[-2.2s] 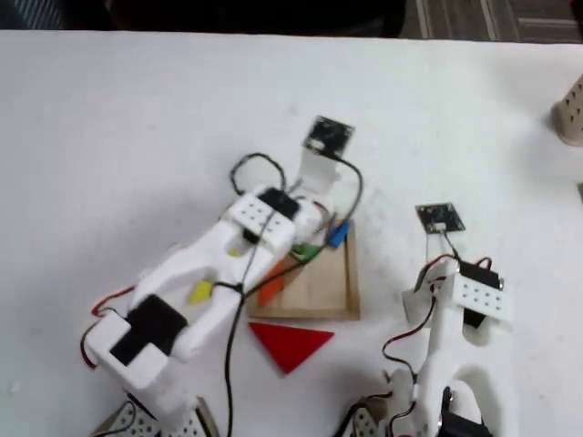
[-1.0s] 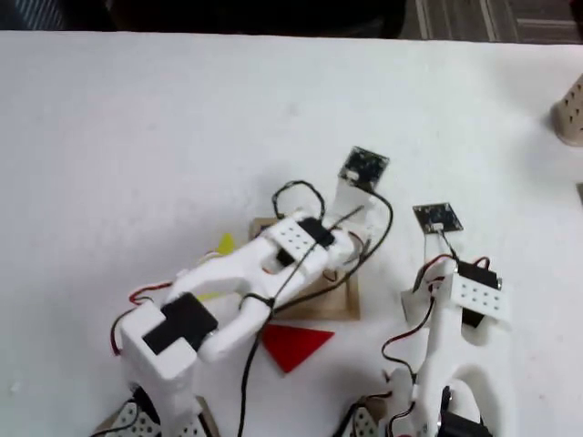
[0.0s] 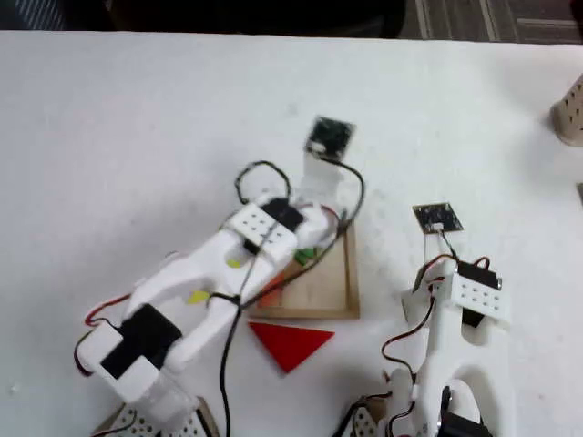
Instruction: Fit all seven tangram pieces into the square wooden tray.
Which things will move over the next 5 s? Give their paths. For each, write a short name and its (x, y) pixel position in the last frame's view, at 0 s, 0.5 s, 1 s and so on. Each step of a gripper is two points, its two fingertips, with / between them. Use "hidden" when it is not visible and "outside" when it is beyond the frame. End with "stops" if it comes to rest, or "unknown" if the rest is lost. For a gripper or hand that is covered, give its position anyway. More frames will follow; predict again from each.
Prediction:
left gripper: (318, 232)/(329, 235) (319, 232)/(330, 235) (311, 224)/(323, 228) (230, 240)/(244, 242) (147, 262)/(162, 261) (119, 259)/(132, 254) (106, 254)/(119, 249) stops
right gripper: (407, 303)/(426, 300) (407, 303)/(426, 300) (407, 302)/(426, 298) (403, 303)/(422, 299) (376, 289)/(396, 282) (292, 275)/(314, 266) (208, 286)/(239, 278) (197, 279)/(236, 275) (192, 279)/(232, 278) stops

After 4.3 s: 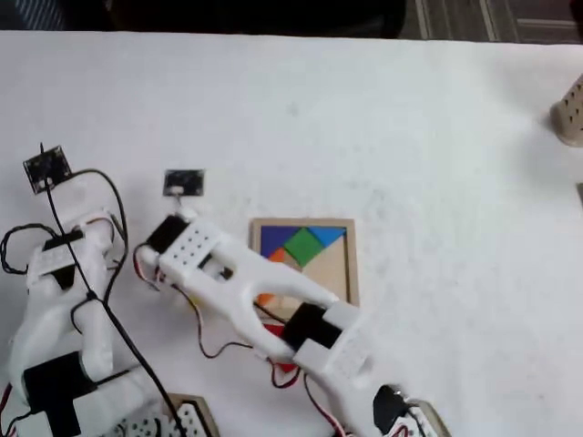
yellow large triangle: (219, 274) (217, 276) (216, 277) (214, 279) (213, 282) (211, 284) (216, 282) (233, 269) (249, 256) (262, 248) (270, 247)
square wooden tray: (303, 269) (304, 269) (305, 269) (305, 269) (305, 269) (305, 269) (306, 268) (310, 268) (314, 267) stops
orange parallelogram: (271, 277) (271, 277) (272, 277) (272, 277) (272, 277) (272, 277) (273, 277) (277, 277) (282, 277) stops
right gripper: (189, 282)/(229, 280) (190, 283)/(229, 279) (192, 283)/(229, 278) (194, 284)/(229, 277) (196, 287)/(227, 278) (195, 290)/(225, 278) (200, 287)/(230, 275) (217, 276)/(246, 264) (234, 264)/(262, 252) (247, 260)/(272, 244) (255, 265)/(272, 241)

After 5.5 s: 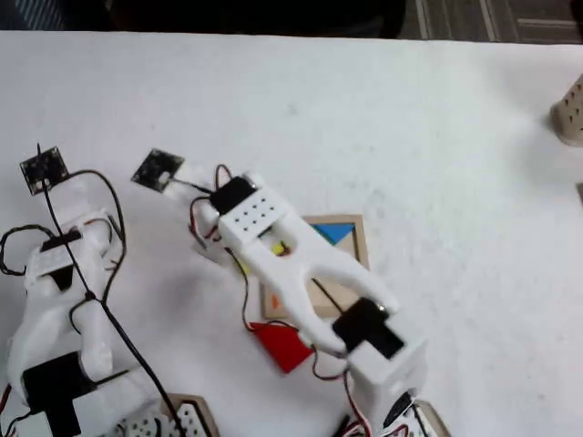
yellow large triangle: (261, 251) (256, 249) (283, 271) (299, 282) (302, 282) (302, 282) (304, 283) (310, 286) (323, 283) (336, 275) (338, 273)
left gripper: (103, 254)/(116, 249) (103, 254)/(116, 249) (103, 254)/(116, 249) (103, 254)/(116, 248) (114, 253)/(128, 248) (142, 251)/(157, 249) (198, 258)/(213, 259) (266, 272)/(278, 275) (290, 273)/(301, 277) (306, 276)/(317, 282) (308, 289)/(318, 296)
right gripper: (243, 261)/(260, 237) (242, 261)/(258, 238) (258, 267)/(275, 243) (280, 246)/(301, 222) (302, 241)/(323, 219) (310, 273)/(331, 253) (354, 291)/(377, 277) (413, 287)/(440, 284) stops

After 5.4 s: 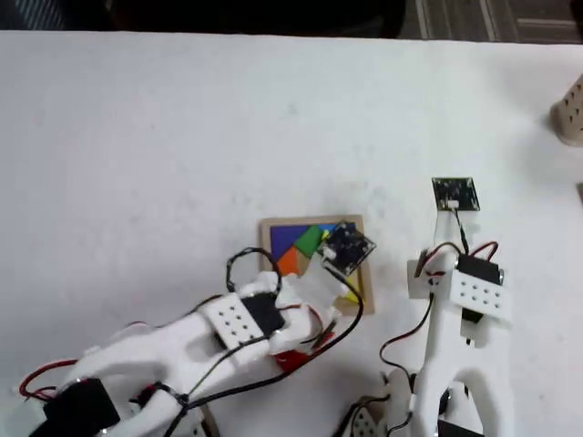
yellow large triangle: (339, 271) (340, 270) (341, 267) (344, 264) stops
red large triangle: (290, 343) (290, 343) (290, 343) (290, 343) (290, 343) (290, 343) (290, 343) (290, 343) (285, 342) (268, 337) (263, 333)
left gripper: (310, 300)/(319, 308) (314, 290)/(323, 297) (318, 281)/(327, 287) (325, 275)/(334, 282) (313, 269)/(323, 276) (247, 237)/(260, 241) (212, 221)/(225, 222) (176, 206)/(190, 203) (162, 199)/(176, 196) stops
right gripper: (414, 285)/(442, 282) (414, 285)/(441, 282) (414, 285)/(441, 282) (414, 285)/(441, 282) (411, 286)/(437, 282) (388, 295)/(413, 287) (347, 324)/(362, 307) (305, 353)/(311, 326) (289, 362)/(293, 333) (290, 347)/(301, 320) (307, 328)/(321, 305)

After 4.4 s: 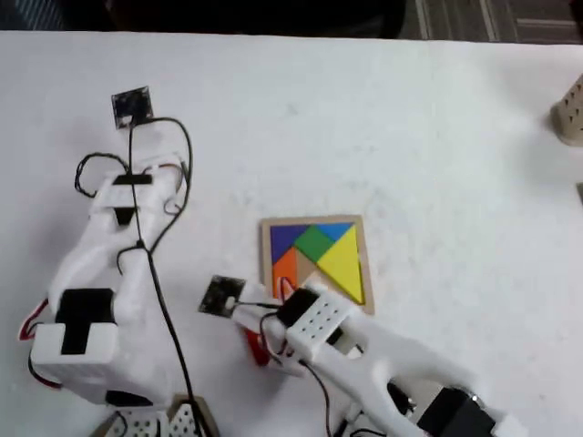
yellow large triangle: (344, 264) (343, 260) (344, 258) (344, 256) (344, 256) (344, 256) (344, 256) (347, 253) (348, 252) (352, 248) (356, 244)
red large triangle: (269, 338) (263, 333) (262, 333) (261, 333) hidden hidden (265, 333) (265, 330) (269, 324) (286, 305) (308, 284)
square wooden tray: (317, 267) (316, 264) (316, 262) (317, 260) (317, 259) (317, 259) (317, 259) (319, 258) (320, 258) (323, 256) (327, 255)
blue small triangle: (335, 230) (333, 228) (333, 225) (333, 223) (332, 222) (332, 222) (332, 222) (332, 220) (332, 219) (333, 217) (333, 214)
green square: (313, 243) (312, 240) (312, 238) (312, 236) (312, 236) (312, 236) (312, 236) (314, 236) (314, 236) (316, 234) (318, 232)
left gripper: (162, 199)/(176, 196) (162, 199)/(176, 196) (154, 199)/(168, 194) (146, 198)/(159, 193) (140, 195)/(154, 191) (142, 196)/(159, 189) stops
right gripper: (285, 352)/(295, 324) (310, 325)/(325, 304) (295, 339)/(306, 311) (281, 352)/(287, 318) (264, 354)/(274, 316) (250, 358)/(261, 317) (245, 354)/(261, 316) (246, 350)/(261, 312) (251, 343)/(267, 308) (269, 318)/(289, 289) (292, 287)/(316, 267)

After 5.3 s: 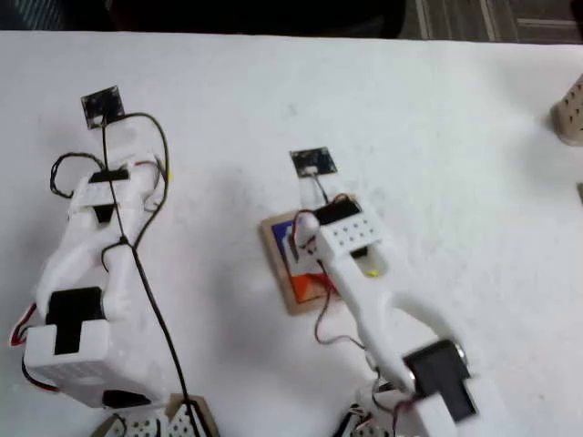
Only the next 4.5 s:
red large triangle: (328, 269) (328, 254) (328, 253) (327, 253) (327, 252) (325, 252) (321, 254) (319, 260) (321, 272) (327, 276)
left gripper: (143, 198)/(162, 189) (160, 199)/(180, 192) (204, 202)/(226, 200) (250, 226)/(268, 227) (296, 249)/(310, 253) (330, 265)/(342, 271) (317, 251)/(330, 257) (312, 241)/(324, 245) (299, 247)/(312, 251) (298, 269)/(310, 274)
right gripper: (311, 264)/(339, 255) (331, 253)/(365, 245) (399, 261)/(432, 256) (404, 273)/(434, 269) (409, 285)/(437, 282) (412, 294)/(439, 293) stops

